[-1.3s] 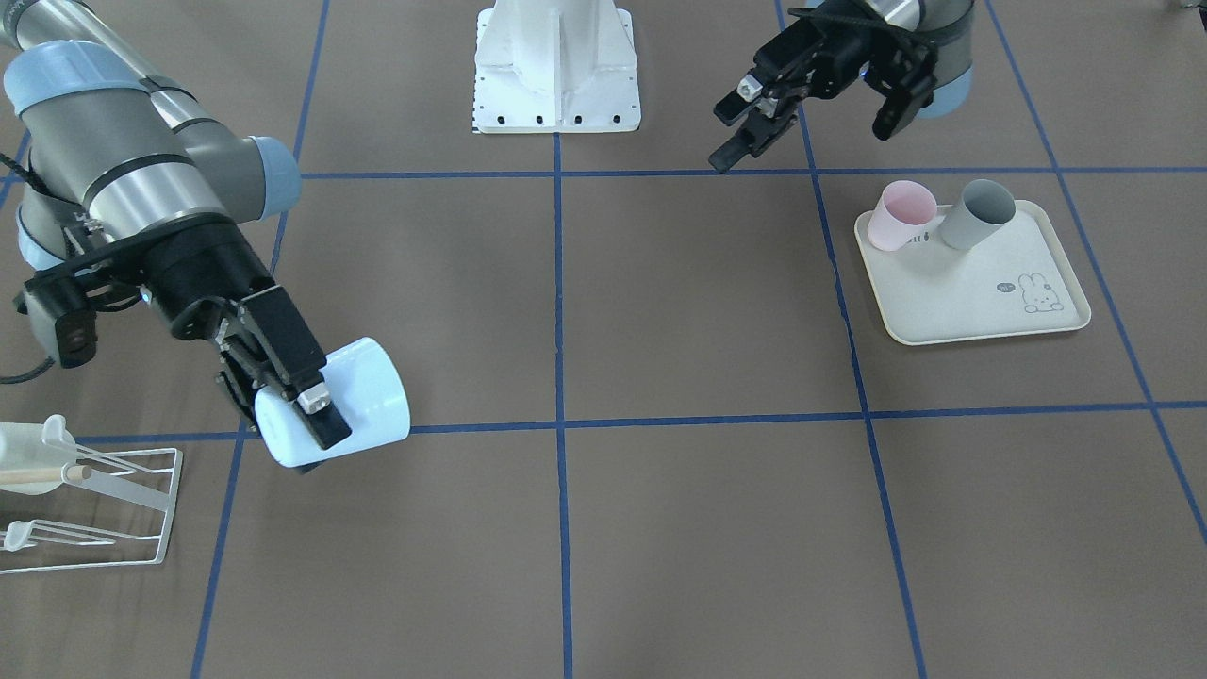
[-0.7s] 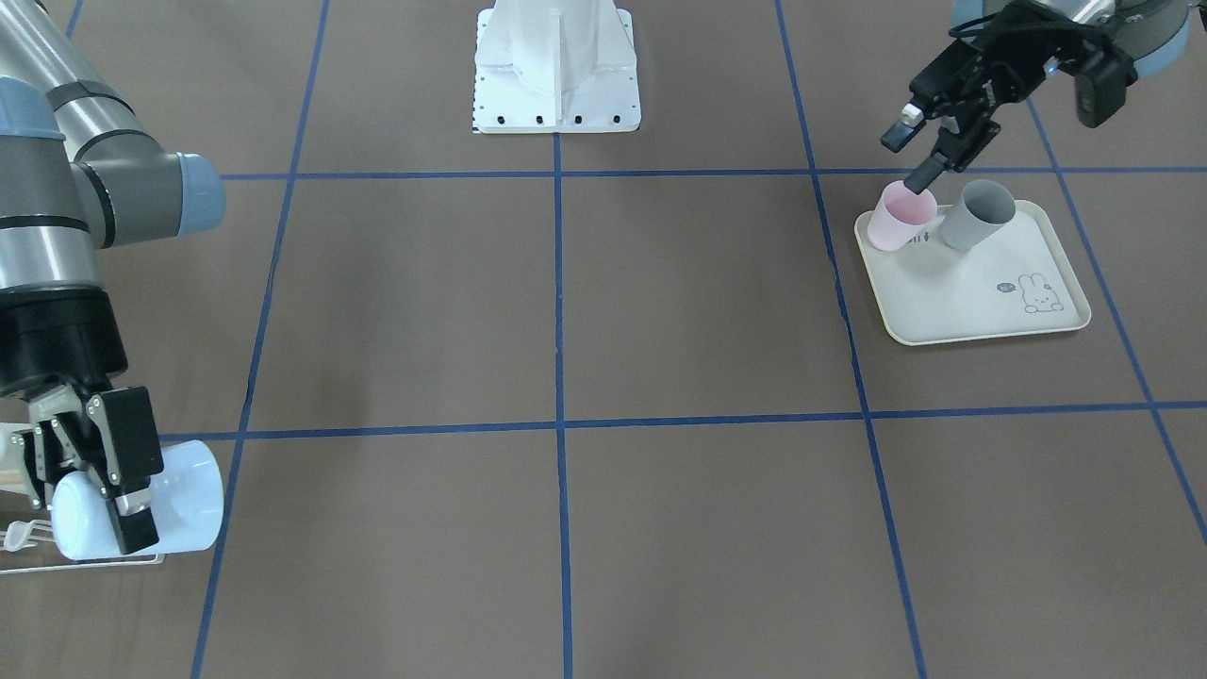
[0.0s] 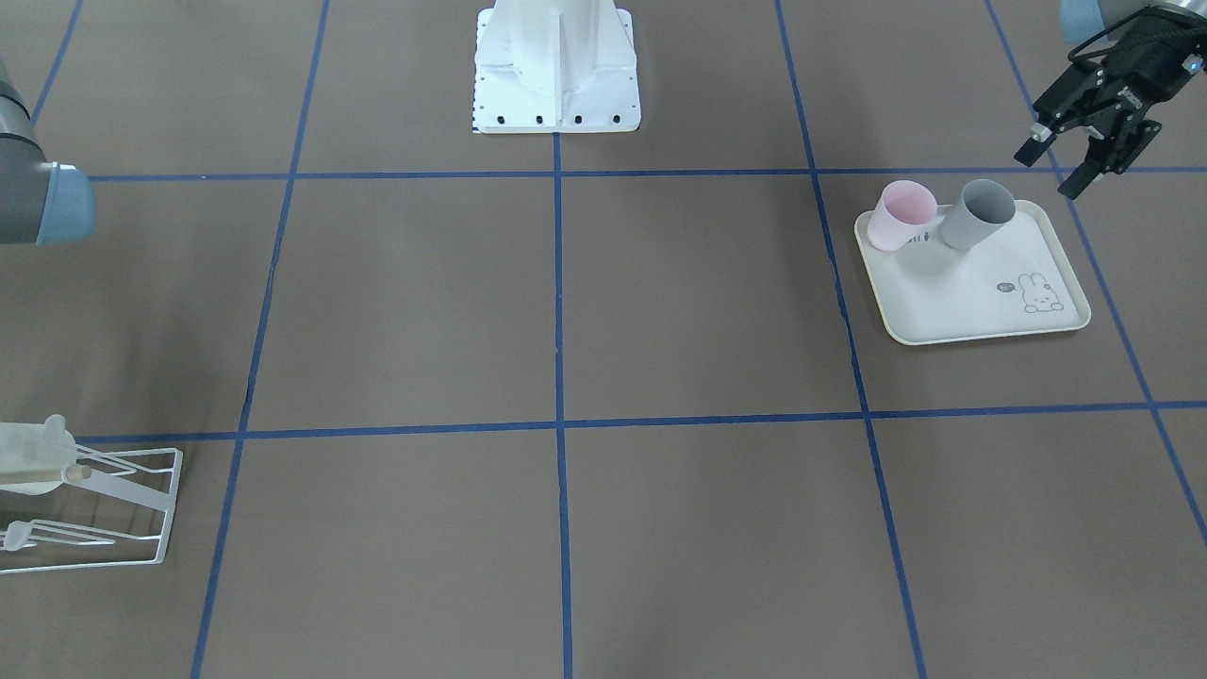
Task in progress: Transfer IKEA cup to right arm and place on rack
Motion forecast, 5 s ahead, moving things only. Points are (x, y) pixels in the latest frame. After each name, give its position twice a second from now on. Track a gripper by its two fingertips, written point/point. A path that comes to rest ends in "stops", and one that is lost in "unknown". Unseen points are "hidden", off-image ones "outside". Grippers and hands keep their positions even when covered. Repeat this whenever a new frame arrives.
robot's left gripper: (1061, 196)/(1020, 165) (1078, 203)/(1035, 176) (1078, 207)/(1036, 181) stops

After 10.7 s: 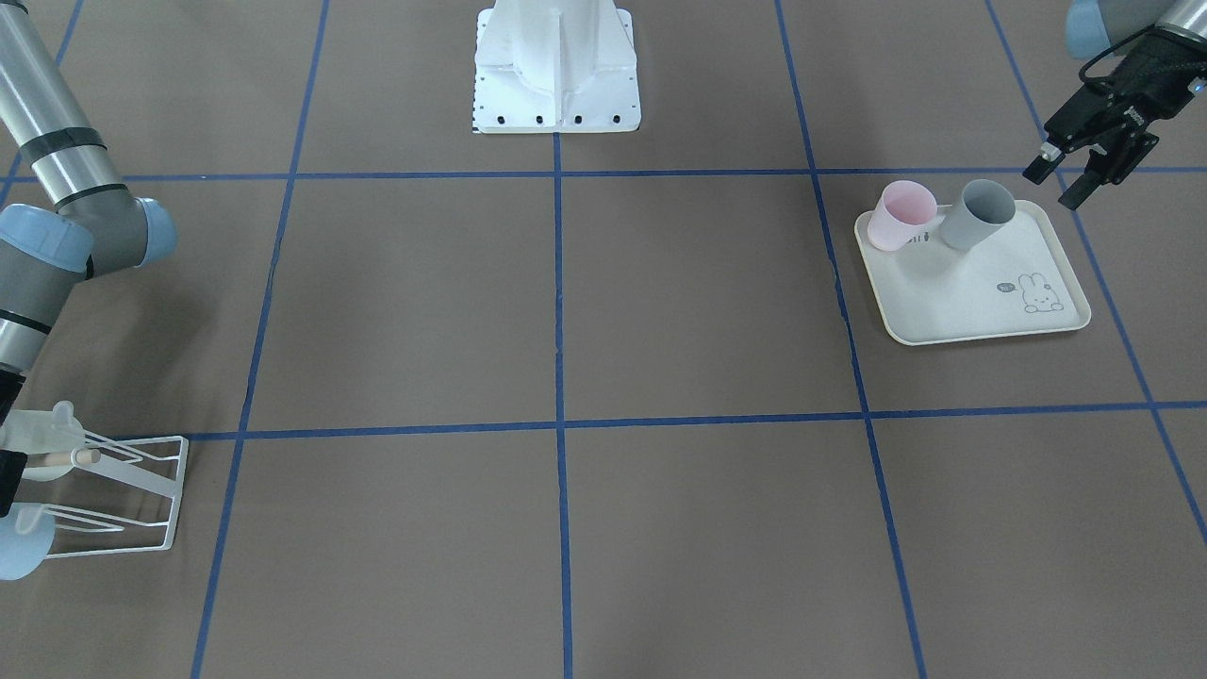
robot's left gripper: (1064, 206)/(1030, 182) (1063, 204)/(1028, 179) (1055, 197)/(1018, 170) (1071, 189)/(1014, 170) (1116, 166)/(1048, 147) (1107, 190)/(1042, 172) (1088, 208)/(1026, 188) (1079, 211)/(1018, 191) (1058, 219)/(999, 197) (1044, 228)/(992, 209) (1014, 221)/(1009, 219)

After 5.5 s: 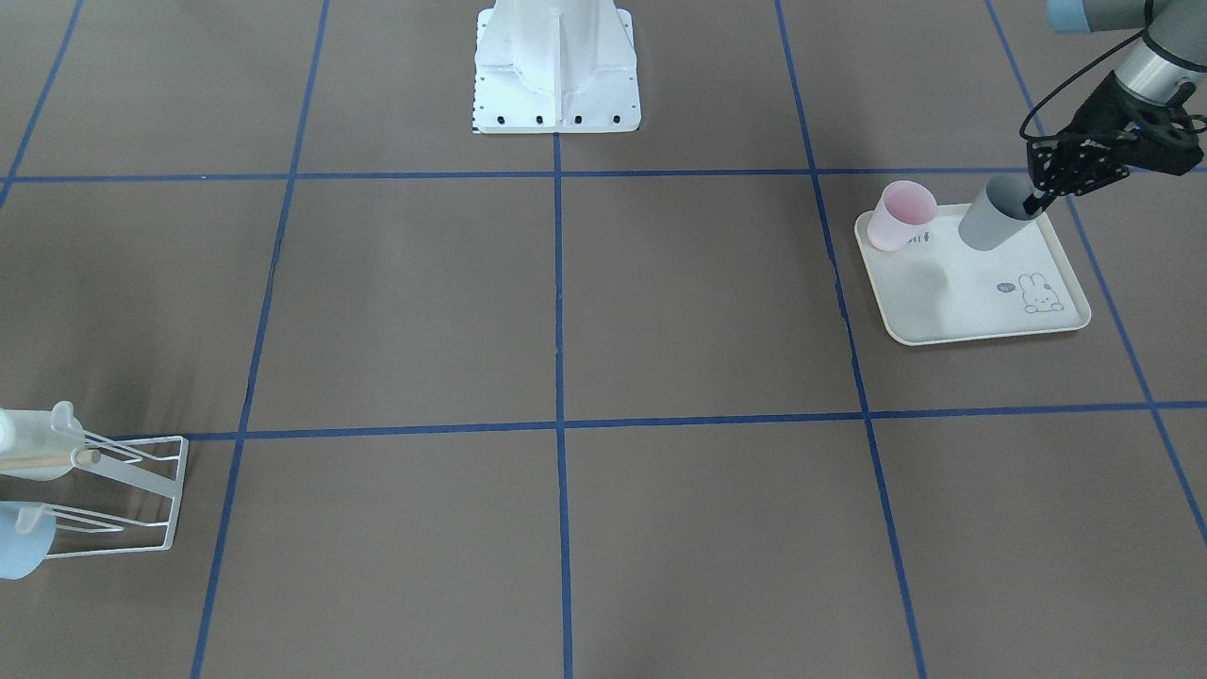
grey cup: (998, 211) (991, 247) (985, 282) (972, 313) (890, 292) (808, 270) (730, 238) (653, 206) (597, 181) (574, 165) (562, 157)
robot's left gripper: (1030, 211)/(1028, 210) (1108, 255)/(1107, 255) (1097, 292)/(1096, 292) (984, 298)/(984, 298) (844, 285)/(845, 285) (799, 265)/(800, 264) (695, 230)/(696, 230) (623, 196)/(625, 196) (591, 176)/(592, 176) (568, 160)/(569, 160) (564, 158)/(565, 158)
robot's right gripper: outside (21, 337)/outside (148, 319)/(102, 353) (298, 292)/(263, 328) (432, 243)/(402, 283) (519, 175)/(496, 226) (544, 155)/(522, 210) (546, 152)/(526, 208) (551, 149)/(531, 204) stops

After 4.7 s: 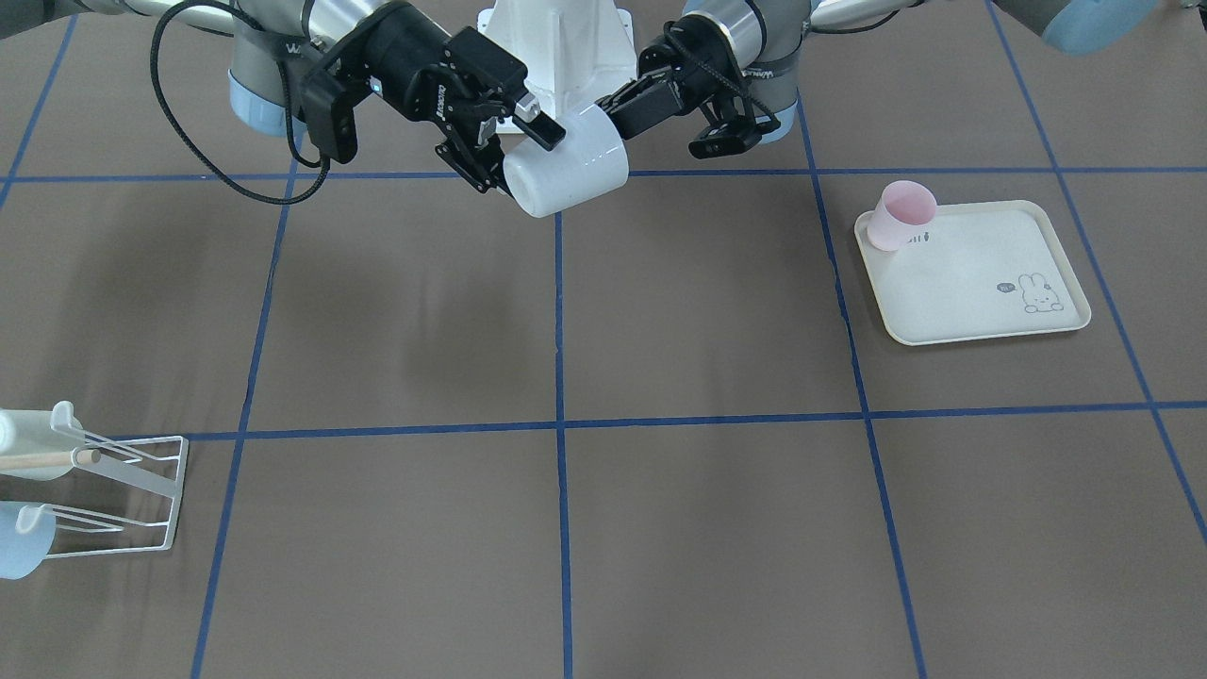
grey cup: (566, 160) (561, 156) (556, 152) (553, 149) (541, 152) (498, 180) (373, 266) (202, 371) (52, 418) (1, 421) (17, 417)
robot's left gripper: (566, 159)/(568, 159) (562, 156)/(563, 156) (555, 150)/(556, 150) (553, 148)/(555, 148) (547, 141)/(568, 135) (565, 131)/(606, 107) (636, 127)/(667, 83) (713, 156)/(727, 109) (809, 182)/(806, 138) (884, 195)/(871, 155) (895, 201)/(881, 162)
robot's right gripper: (557, 146)/(537, 201) (560, 145)/(539, 200) (560, 145)/(539, 199) (562, 152)/(544, 199) (561, 158)/(545, 199) (512, 180)/(499, 224) (410, 282)/(382, 318) (220, 382)/(174, 403) (32, 438)/outside outside (16, 431)/outside

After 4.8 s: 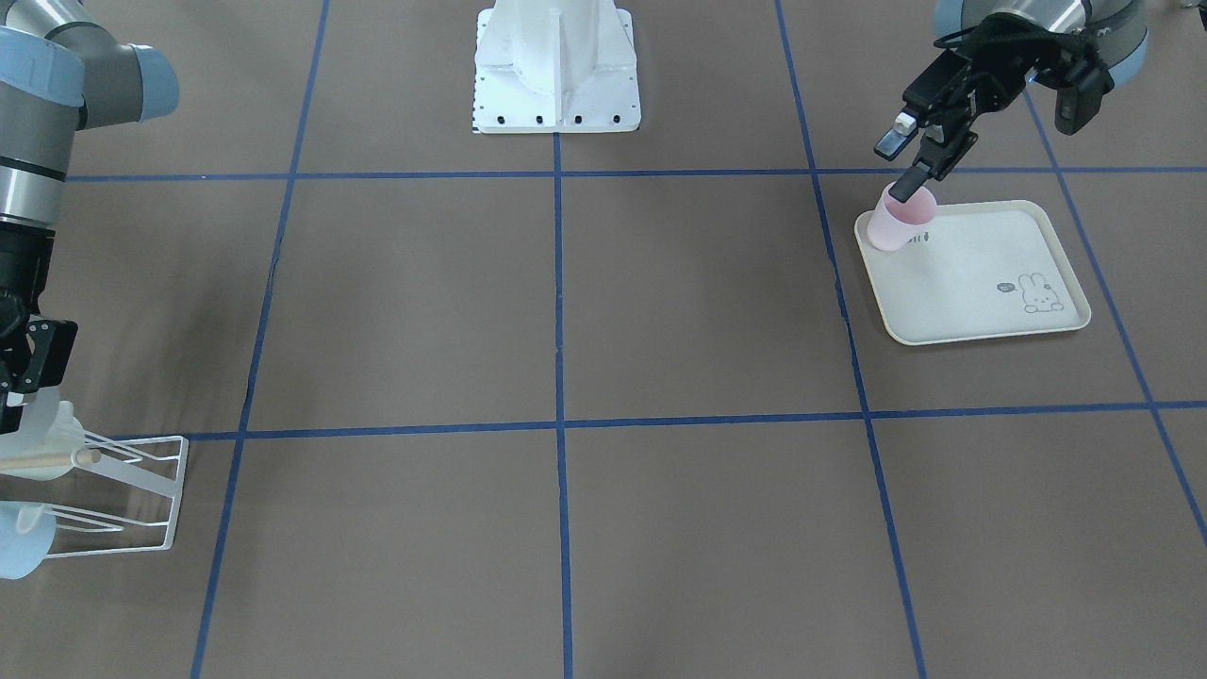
grey cup: (11, 419) (26, 415) (41, 411) (79, 421) (98, 426) stops
robot's left gripper: (894, 198)/(879, 159) (896, 203)/(881, 165) (893, 204)/(878, 166) (892, 203)/(878, 165) (902, 206)/(883, 170) (993, 215)/(951, 191) (1046, 199)/(989, 181) (994, 199)/(938, 182) (964, 220)/(908, 206) stops
robot's right gripper: outside (46, 431)/outside (58, 437)/outside (84, 438)/outside (108, 418)/(9, 409) (144, 373)/(46, 376) (180, 331)/(90, 345) (220, 307)/(139, 327) (260, 290)/(185, 315) (272, 285)/(200, 310) (279, 284)/(208, 310)

